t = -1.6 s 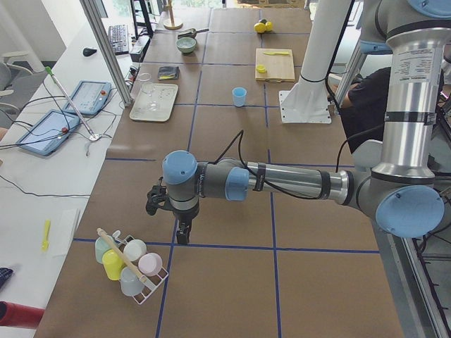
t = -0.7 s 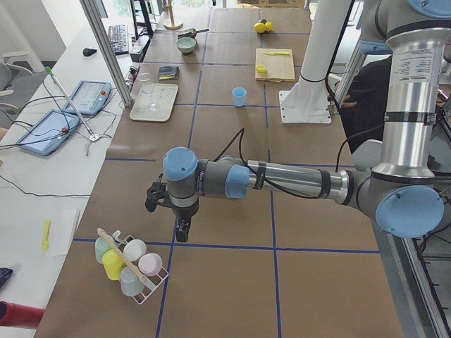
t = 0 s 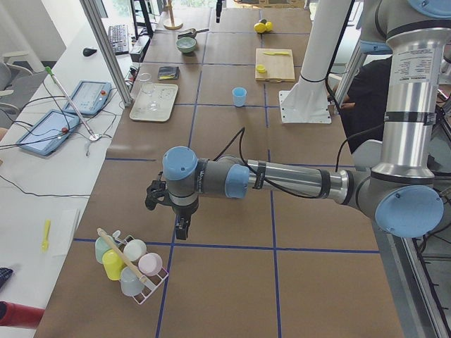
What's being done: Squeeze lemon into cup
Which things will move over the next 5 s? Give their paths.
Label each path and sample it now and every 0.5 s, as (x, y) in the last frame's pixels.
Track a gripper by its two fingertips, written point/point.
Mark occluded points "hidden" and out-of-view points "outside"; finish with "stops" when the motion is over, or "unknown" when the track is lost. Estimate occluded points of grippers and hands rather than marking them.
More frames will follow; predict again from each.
robot's left gripper: (184, 236)/(191, 212) (182, 226)/(189, 202) (186, 208)/(192, 186) (188, 200)/(193, 179) stops
robot's right gripper: (218, 24)/(219, 19) (233, 45)/(235, 40) (246, 59)/(247, 53) (256, 68)/(256, 61) (259, 70)/(258, 64) (262, 72)/(261, 64) stops

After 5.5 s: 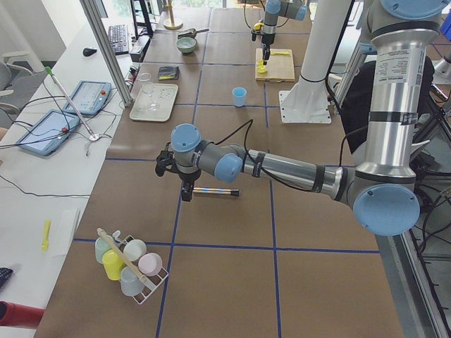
yellow lemon slice: (262, 63) (258, 63) (252, 67) (241, 79) (237, 86) (237, 89) hidden hidden hidden hidden hidden
robot's left gripper: (189, 198)/(194, 177) (189, 199)/(194, 178) (189, 199)/(194, 178) (189, 201)/(194, 180) (188, 203)/(193, 182) (187, 202)/(192, 181) (187, 203)/(192, 182) (190, 196)/(195, 176) (203, 186)/(205, 167) (208, 186)/(211, 169) (208, 198)/(212, 181)
robot's right gripper: (265, 65)/(264, 62) (264, 62)/(263, 59) (256, 68)/(256, 65) (244, 82)/(245, 78) (240, 89)/(241, 84) (242, 91)/(243, 86) (241, 91)/(243, 82) (232, 84)/(235, 75) (213, 62)/(214, 53) (205, 43)/(205, 35) (203, 27)/(202, 21)

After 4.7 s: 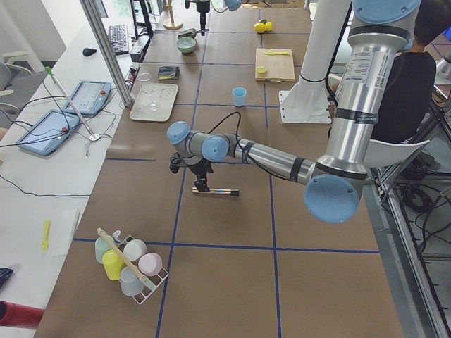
steel muddler with black tip: (216, 191) (216, 191) (216, 191) (214, 188) (205, 169) (199, 143) (197, 110) (201, 88) (210, 80) (220, 77) (229, 75)
robot's left gripper: (208, 192)/(211, 174) (209, 199)/(213, 182) (211, 199)/(215, 184) (213, 195)/(214, 190) (204, 181)/(206, 176) (189, 142)/(192, 138) (190, 110)/(193, 106) (197, 89)/(200, 85) (209, 83)/(211, 79) (220, 82)/(222, 77) (225, 77)/(228, 72)
robot's right gripper: (203, 36)/(204, 29) (202, 25)/(202, 20) (202, 23)/(202, 18) (202, 23)/(202, 18) (201, 21)/(201, 16) (203, 17)/(204, 12) (211, 10)/(211, 5) (222, 3)/outside (231, 3)/outside (229, 3)/outside (226, 2)/outside

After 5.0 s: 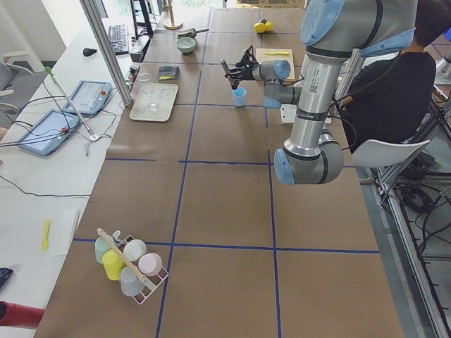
steel muddler with black tip: (229, 75) (230, 73) (230, 72) (232, 74) (234, 77) (235, 81) (237, 82) (237, 82) (230, 74) (222, 66) (214, 76)
robot's left gripper: (225, 77)/(227, 73) (226, 73)/(229, 70) (226, 74)/(229, 70) (230, 75)/(233, 72) (231, 79)/(234, 75) (232, 81)/(234, 78) (234, 86)/(236, 83) (234, 85)/(237, 82) (231, 75)/(234, 72) (218, 68)/(221, 64) (207, 77)/(210, 74)

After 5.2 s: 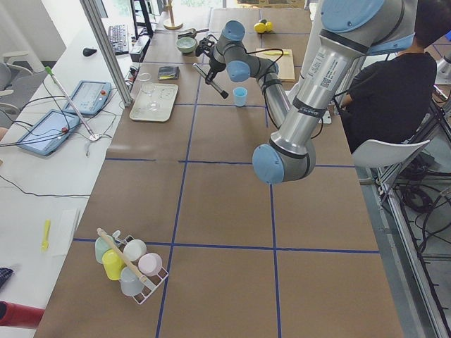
steel muddler with black tip: (211, 81) (215, 108) (219, 135) (222, 160) (222, 174) (221, 188) (221, 196) (221, 198) (221, 199) (221, 199) hidden
robot's left gripper: (207, 85)/(209, 81) (208, 108)/(209, 104) (214, 140)/(215, 137) (222, 166)/(222, 162) (221, 181)/(222, 177) (220, 185)/(221, 179) (206, 178)/(208, 165) (177, 168)/(181, 152) (162, 193)/(173, 173) (185, 239)/(195, 215) (191, 249)/(199, 224)

